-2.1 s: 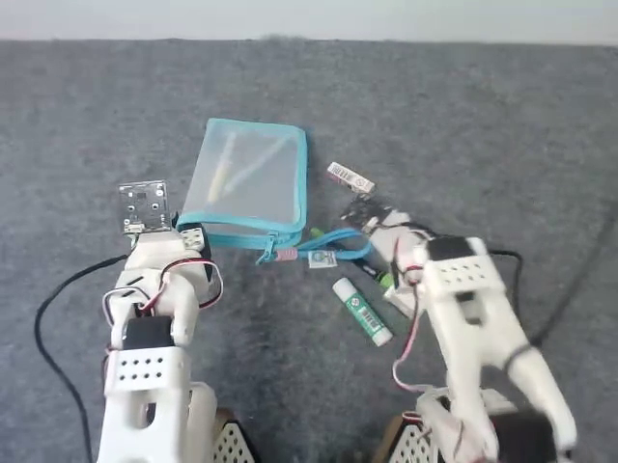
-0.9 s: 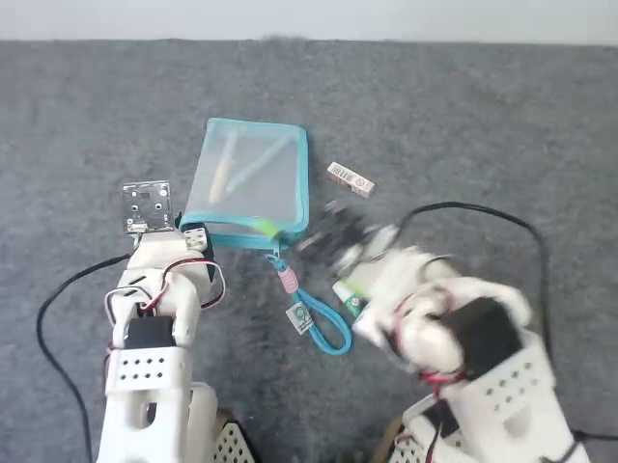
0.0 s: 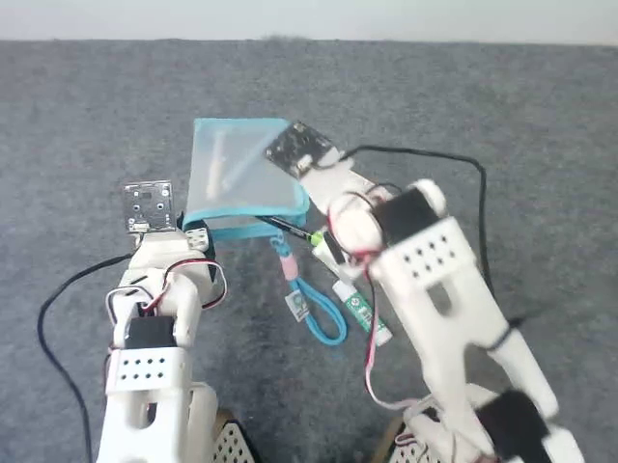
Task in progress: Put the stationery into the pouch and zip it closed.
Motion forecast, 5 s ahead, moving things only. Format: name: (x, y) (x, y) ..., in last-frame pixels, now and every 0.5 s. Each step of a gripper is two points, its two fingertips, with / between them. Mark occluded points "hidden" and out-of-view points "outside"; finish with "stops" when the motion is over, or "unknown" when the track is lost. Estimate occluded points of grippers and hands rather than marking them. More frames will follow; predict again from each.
blue mesh zipper pouch: (245, 178) (263, 175) (255, 173) (253, 176) (252, 178) (252, 178) (252, 178) (252, 178) (252, 178) (256, 178) (269, 178)
green and black highlighter: (283, 226) hidden hidden hidden (243, 150) (243, 150) (243, 150) (243, 150) (243, 150) (246, 150) (257, 150)
green and white glue stick: (362, 312) (362, 312) (362, 312) (362, 312) (362, 312) (363, 311) (365, 307) (365, 305) (370, 294) (364, 275) (322, 258)
left gripper: (189, 212)/(196, 214) (218, 211)/(225, 214) (218, 211)/(225, 214) (206, 211)/(213, 214) (196, 211)/(203, 214) (196, 211)/(203, 214) (196, 211)/(203, 214) (196, 211)/(203, 214) (196, 211)/(203, 214) (201, 212)/(208, 215) (219, 215)/(225, 218)
right gripper: (310, 241)/(316, 232) (269, 206)/(276, 198) (263, 197)/(284, 181) (311, 259)/(335, 242) (351, 311)/(377, 292) (356, 316)/(381, 297) (364, 316)/(383, 299) (366, 316)/(382, 301) (371, 305)/(385, 291) (365, 286)/(377, 273) (328, 273)/(338, 259)

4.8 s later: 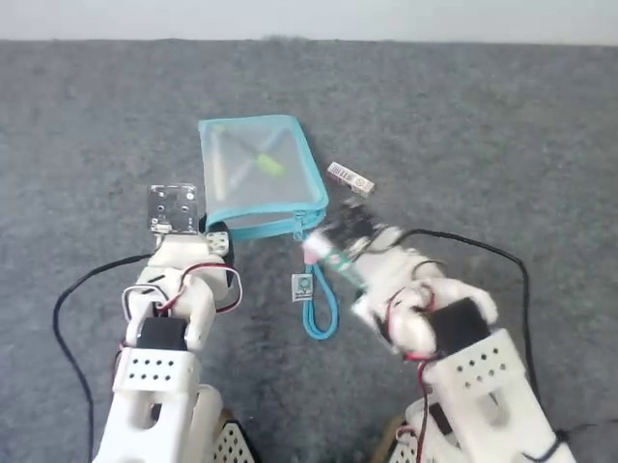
blue mesh zipper pouch: (261, 177) (278, 178) (279, 178) (283, 177) (290, 184) (264, 188) stops
green and black highlighter: (249, 150) (265, 150) (265, 150) hidden (280, 147) (269, 150) stops
green and white glue stick: (341, 263) (300, 249) (289, 232) hidden (292, 196) (281, 190) stops
left gripper: (210, 213)/(216, 216) (228, 216)/(235, 219) (233, 218)/(239, 221) (246, 224)/(253, 227) (249, 226)/(256, 230) (203, 222)/(210, 225) (195, 220)/(202, 223) stops
right gripper: (346, 277)/(356, 263) (308, 265)/(318, 250) (292, 241)/(304, 226) (279, 218)/(298, 200) (303, 204)/(330, 184) (344, 204)/(370, 184) (347, 198)/(370, 180) (343, 193)/(363, 175) (343, 191)/(362, 175) (352, 192)/(367, 180) (356, 195)/(370, 184)

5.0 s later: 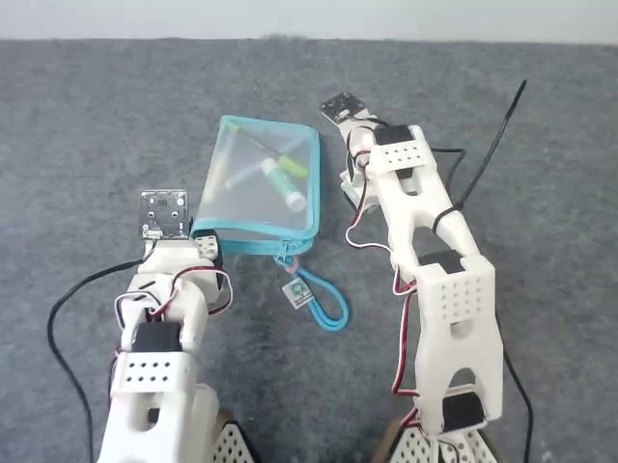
right gripper: (356, 195)/(370, 184) (356, 195)/(370, 184) (361, 202)/(376, 192) (370, 214)/(385, 205) (379, 227)/(395, 218) (388, 243)/(408, 231) (396, 257)/(419, 243) (398, 263)/(421, 251) (399, 270)/(423, 259) stops

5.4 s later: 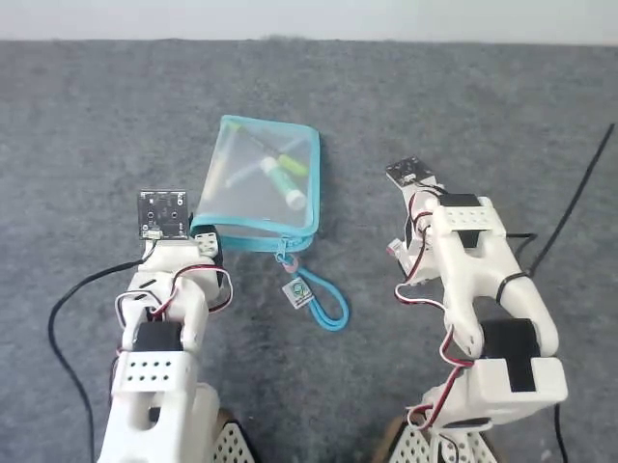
blue mesh zipper pouch: (261, 185) (261, 185) (261, 185) (280, 184) (307, 188) (307, 188) (300, 184) (301, 187) (302, 189) (299, 191) (293, 192)
green and black highlighter: (269, 150) (269, 150) (269, 150) (279, 147) (306, 150) (306, 150) hidden hidden hidden (295, 150) (294, 152)
green and white glue stick: (283, 183) (283, 183) (283, 183) (301, 179) (328, 184) hidden hidden hidden hidden hidden (314, 189)
eraser with barcode sleeve: (407, 259) (413, 254) (419, 248) (378, 261) (334, 274) (322, 243) hidden hidden hidden hidden (290, 193)
left gripper: (197, 215)/(204, 218) (197, 215)/(204, 218) (197, 215)/(204, 218) (229, 220)/(235, 223) (255, 226)/(262, 230) (255, 226)/(262, 230) (266, 227)/(272, 231) (261, 228)/(268, 232) (257, 230)/(264, 233) (249, 230)/(255, 233) (239, 229)/(246, 232)
right gripper: (405, 267)/(418, 257) (410, 262)/(423, 252) (415, 258)/(429, 247) (378, 272)/(390, 260) (341, 286)/(350, 272) (312, 247)/(323, 234) (307, 220)/(325, 206) (314, 228)/(339, 206) (321, 236)/(352, 205) (337, 241)/(369, 206) (348, 240)/(375, 205)

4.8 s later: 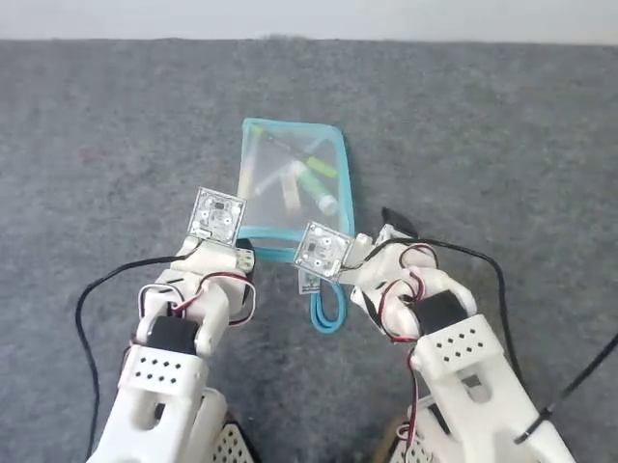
blue mesh zipper pouch: (294, 192) (293, 192) (293, 193) (298, 192) (298, 186) (300, 177) (299, 162) (289, 168) (279, 175) (278, 185) (275, 192)
green and black highlighter: (295, 151) (294, 152) (294, 153) (295, 153) (295, 153) (299, 152) hidden hidden hidden hidden (275, 164)
green and white glue stick: (315, 188) (313, 191) (313, 190) (319, 187) (318, 186) hidden hidden hidden hidden hidden (300, 191)
left gripper: (239, 229)/(246, 231) (238, 231)/(245, 233) (238, 231)/(245, 233) (250, 233)/(257, 236) (250, 230)/(257, 234) (241, 226)/(257, 230) (219, 229)/(257, 235) (271, 246)/(306, 266) (286, 251)/(314, 271) (286, 254)/(305, 266) (264, 249)/(278, 255)
right gripper: (353, 242)/(382, 207) (340, 236)/(364, 203) (340, 253)/(362, 222) (337, 230)/(356, 200) (330, 220)/(342, 205) (329, 213)/(337, 205) (328, 209)/(335, 201) (313, 219)/(320, 211) (301, 229)/(309, 221) (304, 239)/(312, 231) (319, 245)/(331, 233)

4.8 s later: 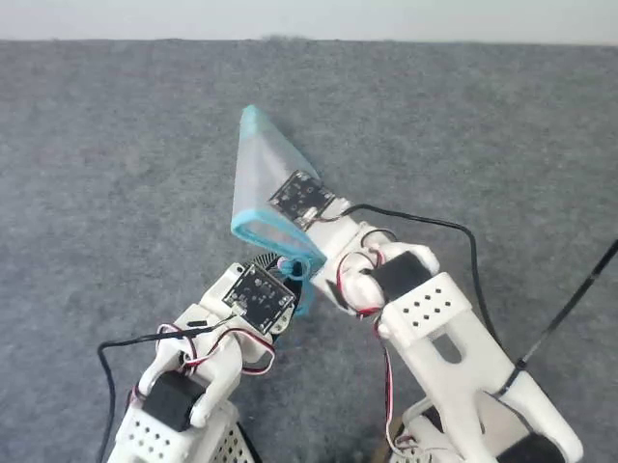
blue mesh zipper pouch: (278, 192) (268, 191) (255, 187) (255, 187) (255, 187) (258, 186) (269, 185) (293, 183) (316, 181) (332, 191) (334, 203)
green and black highlighter: hidden (274, 164) (270, 166) (270, 166) (271, 166) (273, 165) (281, 163) (298, 158) (315, 153) (326, 155) (326, 159)
green and white glue stick: hidden (298, 189) (287, 183) (287, 183) (287, 183) hidden hidden hidden hidden hidden (352, 198)
eraser with barcode sleeve: hidden (280, 194) (272, 187) (272, 187) hidden hidden hidden hidden hidden (341, 194) (339, 204)
left gripper: (286, 257)/(298, 263) (239, 240)/(255, 245) (231, 233)/(246, 239) (231, 233)/(246, 239) (231, 233)/(246, 239) (231, 233)/(246, 239) (232, 232)/(247, 238) (234, 231)/(250, 238) (237, 229)/(253, 237) (237, 227)/(263, 238) (217, 222)/(255, 232)
right gripper: (308, 245)/(316, 237) (331, 245)/(350, 227) (328, 245)/(358, 211) (304, 237)/(334, 193) (294, 222)/(319, 183) (295, 220)/(310, 199) (306, 217)/(315, 207) (333, 213)/(341, 203) (360, 209)/(368, 200) (369, 221)/(384, 207) (369, 239)/(396, 215)

